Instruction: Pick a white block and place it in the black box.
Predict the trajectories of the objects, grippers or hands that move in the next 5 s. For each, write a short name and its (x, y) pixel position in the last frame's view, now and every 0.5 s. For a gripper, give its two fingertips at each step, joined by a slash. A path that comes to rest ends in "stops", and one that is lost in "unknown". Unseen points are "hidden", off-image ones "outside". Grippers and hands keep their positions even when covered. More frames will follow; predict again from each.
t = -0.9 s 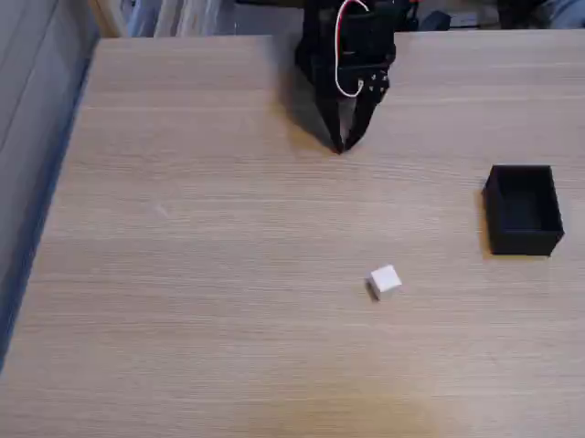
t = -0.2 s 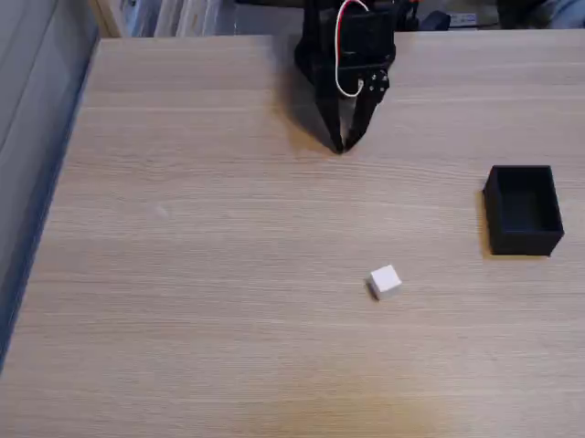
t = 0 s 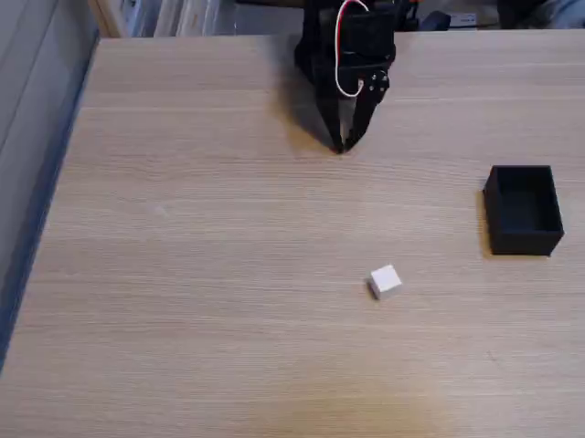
white block: (385, 282) (385, 282) (385, 282) (385, 282) (385, 282) (385, 282) (385, 282) (384, 283) (384, 283) (380, 266) (373, 236)
gripper: (345, 149)/(345, 149) (344, 149)/(344, 149) (341, 151)/(341, 151) (357, 130)/(365, 128) (370, 156)/(403, 150) (366, 218)/(406, 213) (360, 261)/(402, 258) (353, 279)/(395, 276) (364, 288)/(406, 284) (361, 290)/(380, 288) (356, 274)/(372, 272)

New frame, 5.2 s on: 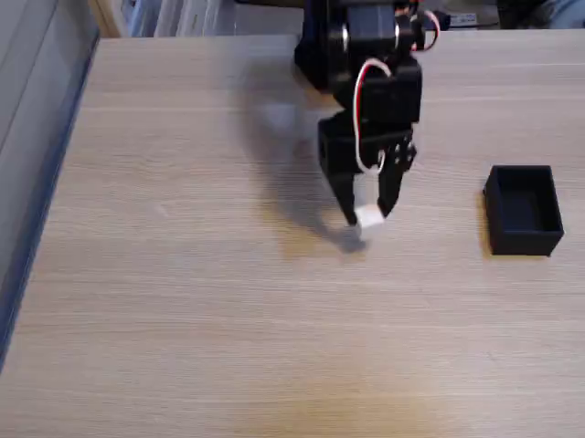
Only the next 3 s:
white block: (369, 222) (471, 140) (530, 144) (546, 177) (527, 208) stops
gripper: (357, 229)/(373, 226) (455, 147)/(470, 140) (513, 160)/(526, 151) (544, 178)/(567, 164) (497, 165)/(497, 165) (385, 158)/(385, 158) (347, 158)/(347, 158)

